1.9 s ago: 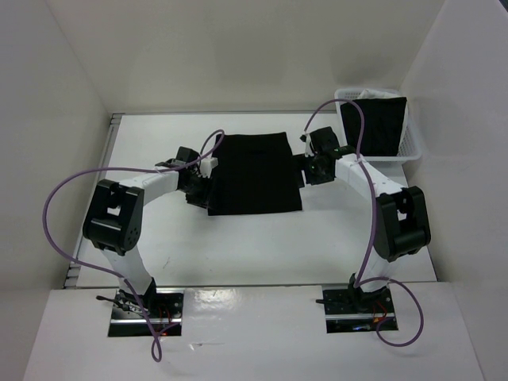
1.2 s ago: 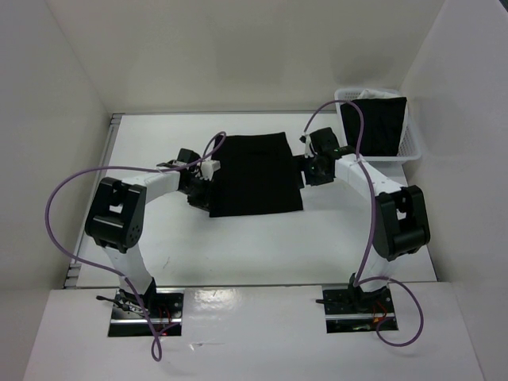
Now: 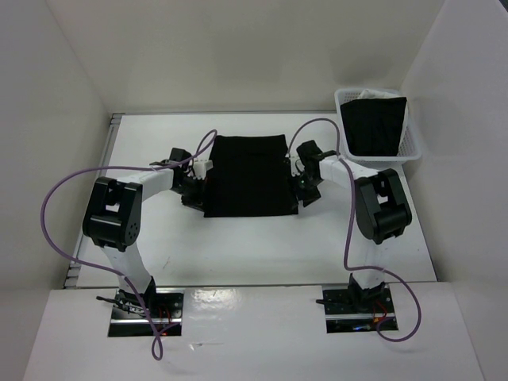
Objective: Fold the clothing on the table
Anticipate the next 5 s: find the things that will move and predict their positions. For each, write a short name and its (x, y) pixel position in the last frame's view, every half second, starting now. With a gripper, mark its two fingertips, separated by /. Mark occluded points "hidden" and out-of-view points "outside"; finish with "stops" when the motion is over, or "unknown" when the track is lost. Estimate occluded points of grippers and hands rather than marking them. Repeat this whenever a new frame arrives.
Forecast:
black folded garment: (251, 177) (250, 179) (249, 182) (245, 198) (245, 201) (245, 189) stops
robot's left gripper: (208, 211)/(208, 211) (209, 211)/(209, 211) (210, 216)/(210, 216) (210, 218)/(210, 218) (206, 209)/(206, 209) (194, 193)/(194, 193) (198, 185)/(198, 185) (201, 179)/(201, 179) (191, 155)/(198, 156) (181, 158)/(189, 159) (152, 157)/(171, 160)
robot's right gripper: (289, 210)/(303, 206) (287, 213)/(290, 212) (290, 217)/(290, 217) (280, 228)/(280, 228) (281, 220)/(281, 220) (291, 193)/(291, 193) (288, 192)/(288, 192) (283, 179)/(284, 179) (295, 158)/(299, 158) (285, 161)/(292, 159) (250, 182)/(263, 168)

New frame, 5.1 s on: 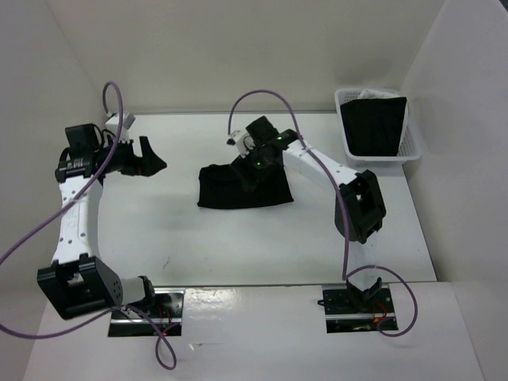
robot's left gripper: (145, 161)/(166, 164) (128, 167)/(154, 168) (128, 167)/(154, 168) (128, 167)/(153, 168) (128, 167)/(153, 168) (128, 167)/(153, 168) (130, 167)/(154, 168) (130, 168)/(155, 169) (131, 168)/(155, 169) (134, 171)/(158, 171) (170, 187)/(186, 188)
robot's right gripper: (244, 190)/(257, 175) (223, 194)/(233, 179) (220, 198)/(229, 183) (214, 189)/(224, 175) (229, 173)/(242, 160) (233, 175)/(247, 159) (240, 207)/(253, 190) (247, 189)/(261, 176) (251, 186)/(265, 174) (276, 164)/(295, 157) (282, 173)/(301, 166)

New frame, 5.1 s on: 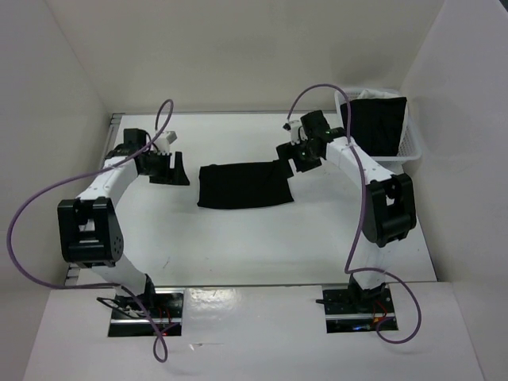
robot's left gripper: (173, 182)/(189, 183) (196, 168)/(210, 170) (197, 168)/(207, 169) (205, 170)/(212, 171) (208, 174)/(208, 174) (201, 180)/(201, 180) (201, 182)/(201, 182) stops
robot's right gripper: (282, 178)/(300, 171) (283, 192)/(300, 184) (282, 192)/(298, 183) (282, 194)/(298, 185) (283, 194)/(300, 185) (284, 201)/(300, 195) (279, 201)/(295, 195) (278, 193)/(292, 188) (277, 194)/(290, 189) (282, 194)/(287, 192) (286, 193)/(286, 193)

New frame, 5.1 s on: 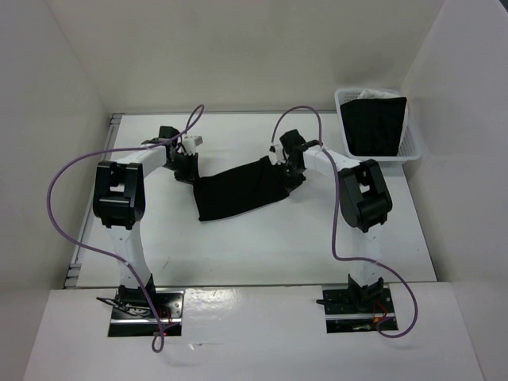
black folded garment: (240, 189) (229, 194) (219, 200) (213, 205) (210, 206) (208, 206) (209, 206) (209, 206) (209, 206) (208, 206) (203, 207)
robot's left gripper: (201, 185)/(201, 185) (201, 185)/(201, 185) (202, 186)/(202, 186) (203, 185)/(203, 185) (199, 184)/(199, 184) (197, 184)/(197, 184) (172, 178)/(186, 175) (178, 164)/(195, 171) (204, 204)/(216, 211) (198, 214)/(213, 220) (180, 213)/(198, 216)
robot's right gripper: (285, 193)/(285, 193) (258, 181)/(258, 181) (224, 188)/(224, 188) (206, 199)/(206, 199) (195, 202)/(196, 200) (184, 215)/(193, 203) (201, 200)/(217, 171) (301, 176)/(327, 161) (310, 173)/(337, 161) stops

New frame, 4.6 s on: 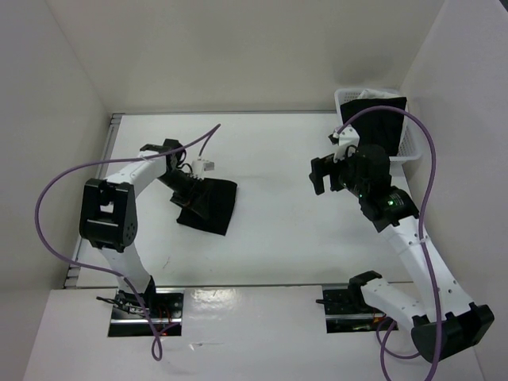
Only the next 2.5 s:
robot's left gripper: (192, 212)/(207, 218) (176, 213)/(194, 215) (160, 184)/(182, 188) (108, 181)/(138, 180) (104, 192)/(134, 189) (104, 192)/(134, 189)
robot's right gripper: (311, 174)/(337, 163) (311, 175)/(338, 163) (315, 172)/(343, 162) (350, 166)/(381, 168) (377, 169)/(410, 177) (378, 172)/(411, 179)

